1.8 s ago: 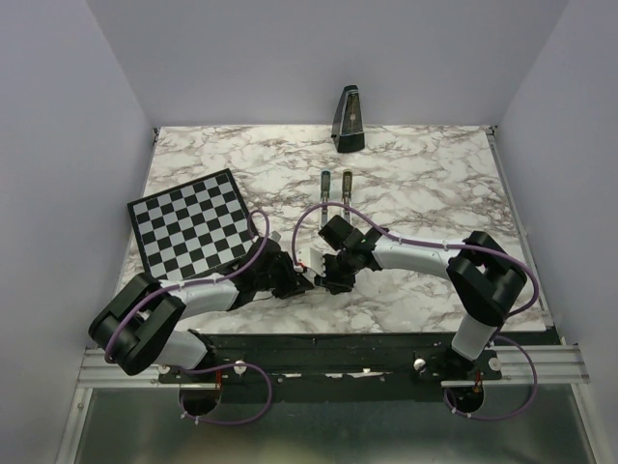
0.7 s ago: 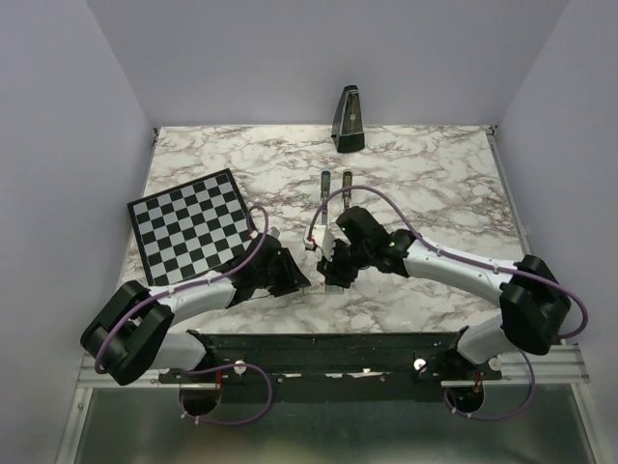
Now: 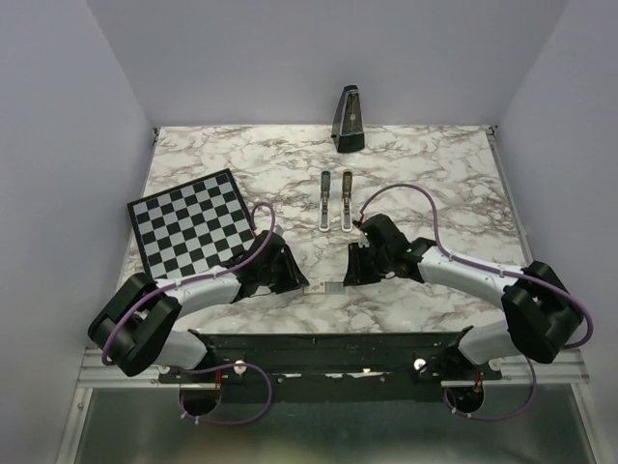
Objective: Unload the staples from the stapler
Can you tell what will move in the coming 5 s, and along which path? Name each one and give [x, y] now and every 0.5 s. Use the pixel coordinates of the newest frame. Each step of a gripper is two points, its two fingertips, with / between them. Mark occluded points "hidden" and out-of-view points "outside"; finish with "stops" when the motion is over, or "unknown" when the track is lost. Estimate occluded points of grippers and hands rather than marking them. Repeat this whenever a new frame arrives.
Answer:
robot's left gripper: [301, 285]/[308, 282] [305, 283]/[310, 281] [308, 284]/[312, 282] [308, 287]/[314, 284] stops
robot's right gripper: [345, 283]/[351, 282] [343, 286]/[349, 286] [338, 285]/[343, 285] [340, 288]/[346, 288] [342, 288]/[348, 289] [337, 292]/[343, 293] [337, 288]/[346, 288] [336, 287]/[344, 287] [334, 285]/[342, 285] [338, 283]/[346, 284] [351, 284]/[352, 284]

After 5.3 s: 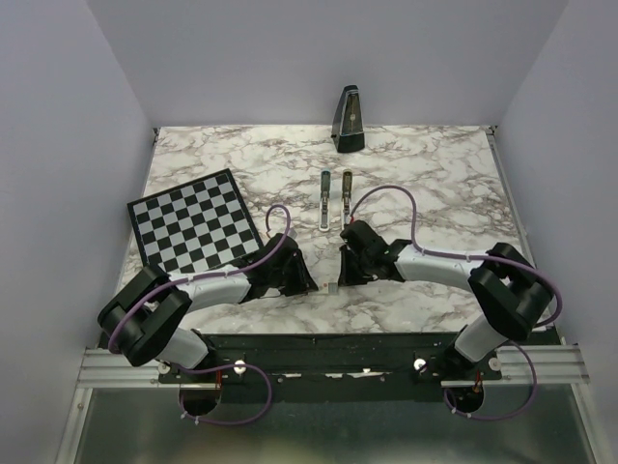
robot's left gripper: [311, 289]/[317, 287] [312, 288]/[318, 287] [313, 289]/[319, 287] [312, 289]/[319, 287] [297, 278]/[312, 272] [275, 277]/[286, 270] [277, 278]/[287, 273] stops
robot's right gripper: [339, 283]/[340, 283] [334, 285]/[335, 285] [333, 284]/[334, 284] [332, 284]/[335, 284] [321, 273]/[341, 273] [305, 283]/[330, 279] [303, 285]/[331, 279] [305, 282]/[334, 282] [309, 286]/[336, 290] stops

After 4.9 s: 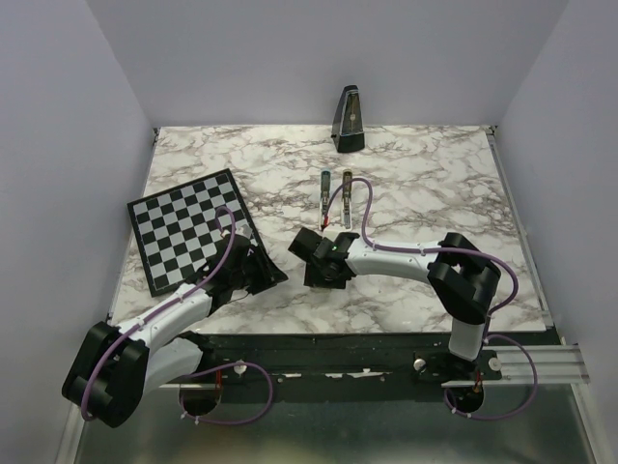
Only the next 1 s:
robot's left gripper: [277, 281]/[286, 276] [276, 280]/[285, 275] [258, 229]/[282, 230]
robot's right gripper: [312, 284]/[330, 286] [317, 272]/[347, 273] [381, 259]/[412, 261]

